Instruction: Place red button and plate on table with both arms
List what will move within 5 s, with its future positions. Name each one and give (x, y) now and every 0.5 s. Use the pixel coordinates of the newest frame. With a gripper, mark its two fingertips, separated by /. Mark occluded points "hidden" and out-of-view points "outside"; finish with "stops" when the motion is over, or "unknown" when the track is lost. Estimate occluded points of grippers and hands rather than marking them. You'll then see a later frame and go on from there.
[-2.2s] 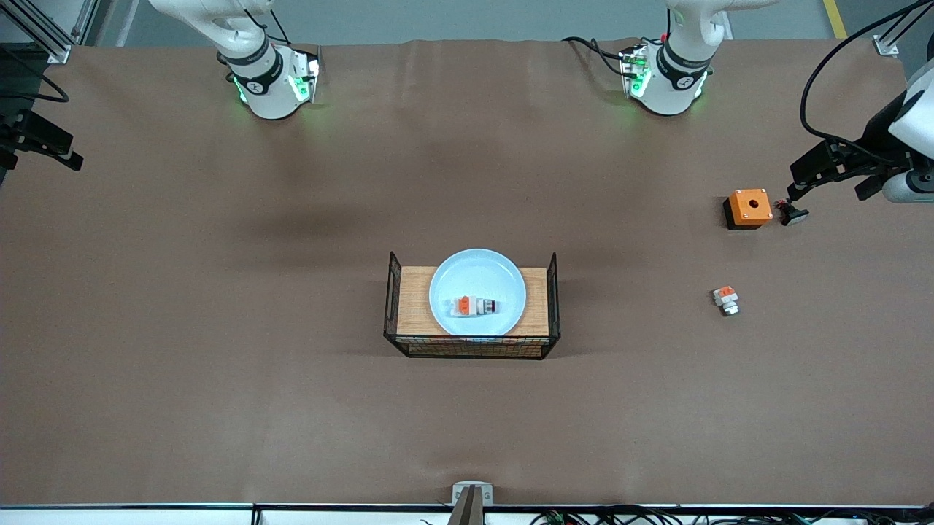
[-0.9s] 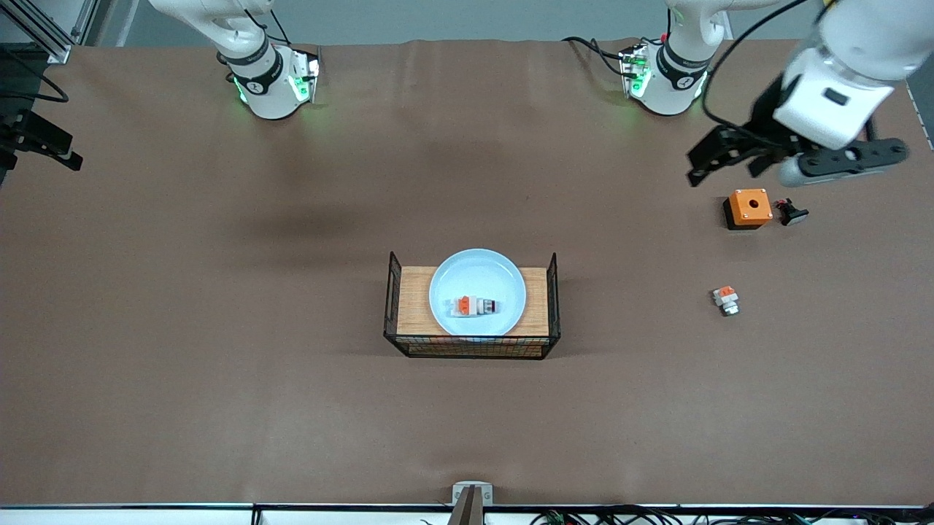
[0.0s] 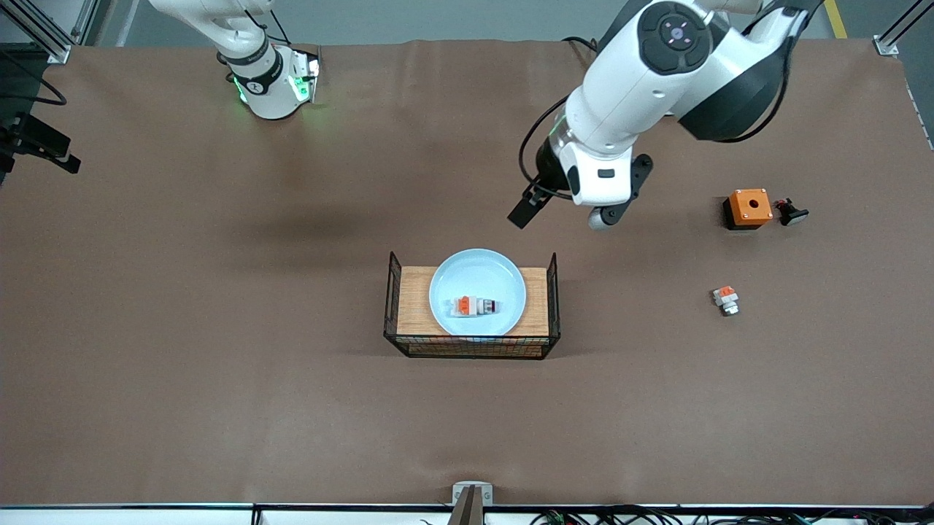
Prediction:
red push button: (474, 306) (474, 306) (474, 306) (474, 306) (474, 306) (474, 306) (473, 306) (473, 306) (478, 300) (514, 263) (592, 222)
robot's left gripper: (514, 221)/(543, 184) (487, 268)/(493, 221) (474, 305)/(470, 259) (480, 318)/(476, 273) (475, 316)/(471, 273) (475, 319)/(471, 277) (473, 320)/(470, 289) (469, 316)/(467, 297) (470, 315)/(469, 295) (510, 275)/(513, 254) (591, 233)/(605, 217)
robot's right gripper: (15, 167)/(76, 168) (59, 210)/(113, 212) (66, 224)/(119, 226) (62, 224)/(116, 227) (63, 223)/(116, 229) (64, 222)/(116, 230) (70, 221)/(121, 232) (70, 220)/(121, 234) (103, 213)/(148, 239) (199, 203)/(235, 238) (326, 178)/(351, 219)

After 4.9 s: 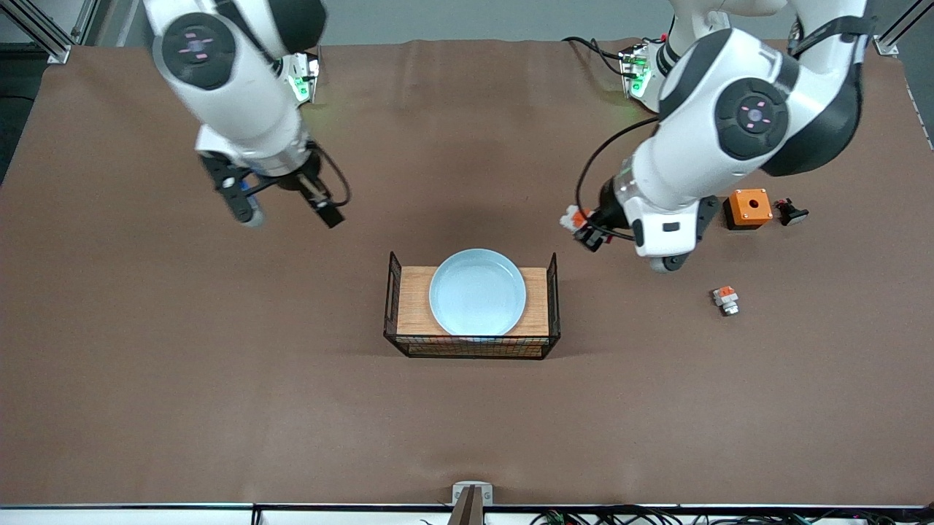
red push button: (581, 225) (629, 231) (651, 254) (659, 271) (655, 278) (654, 280) (651, 284) stops
light blue plate: (477, 293) (477, 293) (477, 293) (477, 293) (477, 293) (478, 293) (481, 291) (489, 290) (485, 280) (464, 258) (393, 249)
robot's left gripper: (581, 237)/(594, 219) (634, 231)/(653, 222) (638, 263)/(656, 259) (658, 277)/(676, 276) (649, 285)/(666, 285) (650, 285)/(667, 286) (645, 289)/(662, 290) (640, 295)/(667, 295) (645, 303)/(686, 304) (692, 288)/(739, 286) (734, 260)/(785, 255)
robot's right gripper: (310, 179)/(337, 219) (399, 199)/(411, 242) (448, 229)/(453, 270) (468, 228)/(471, 268) (476, 229)/(479, 266) (481, 230)/(484, 261) (483, 241)/(484, 254) (485, 249)/(485, 250) (478, 237)/(478, 238) (465, 208)/(466, 209) (372, 200)/(373, 201)

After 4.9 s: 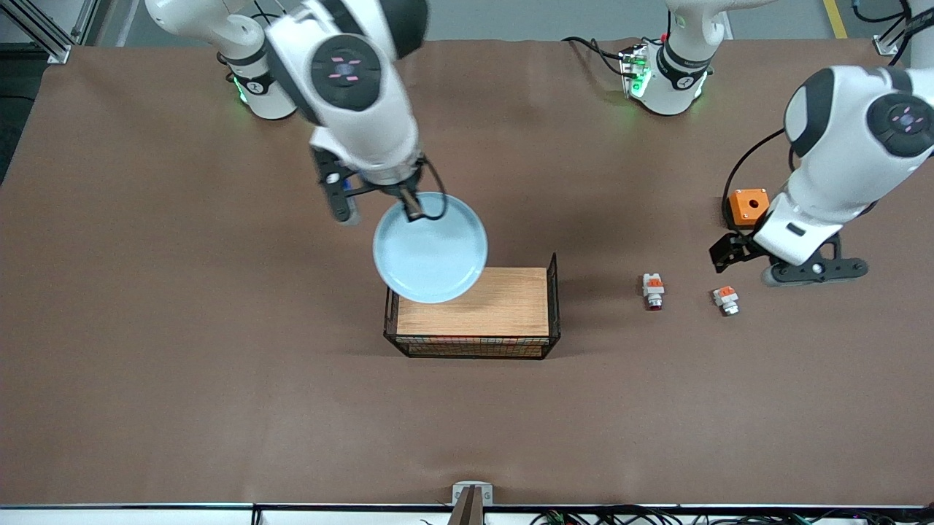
light blue plate: (429, 248) (301, 252) (208, 273) (179, 292) (183, 295) (194, 298) (205, 302) stops
robot's left gripper: (720, 269)/(771, 265) (758, 239)/(812, 232) (791, 228)/(847, 220) (821, 212)/(879, 203) (835, 221)/(895, 211) (821, 249)/(880, 240) (814, 235)/(871, 227) (817, 222)/(874, 214) stops
robot's right gripper: (411, 199)/(411, 200) (260, 213)/(261, 214) (155, 249)/(156, 250) (132, 282)/(133, 282) (147, 287)/(148, 287) (162, 293)/(162, 293) (174, 295)/(176, 295) (153, 308)/(175, 307) (129, 291)/(165, 293) (104, 252)/(150, 257) (81, 229)/(133, 234)

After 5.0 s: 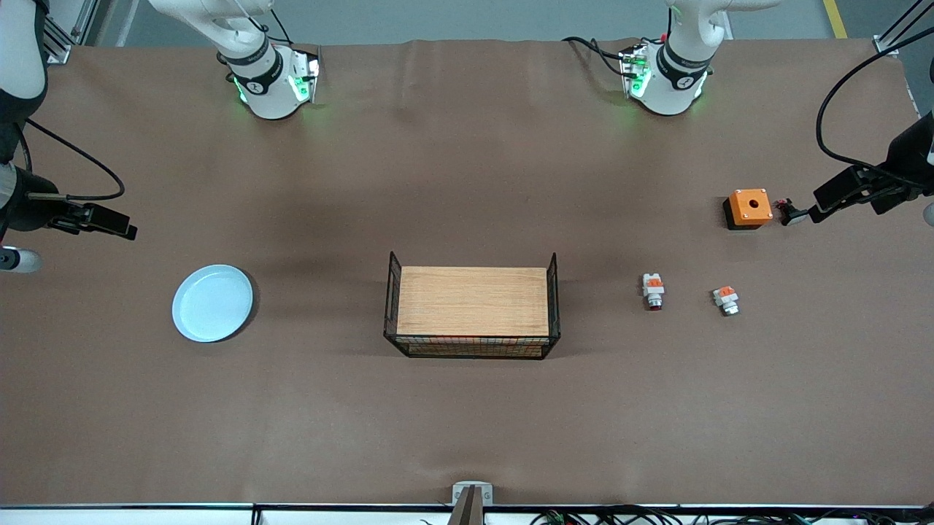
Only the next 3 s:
robot's right gripper: (81, 229)/(133, 234) (57, 226)/(113, 232) (42, 221)/(101, 227) (23, 183)/(85, 191) (15, 164)/(78, 172) (29, 158)/(90, 164) (35, 154)/(94, 159)

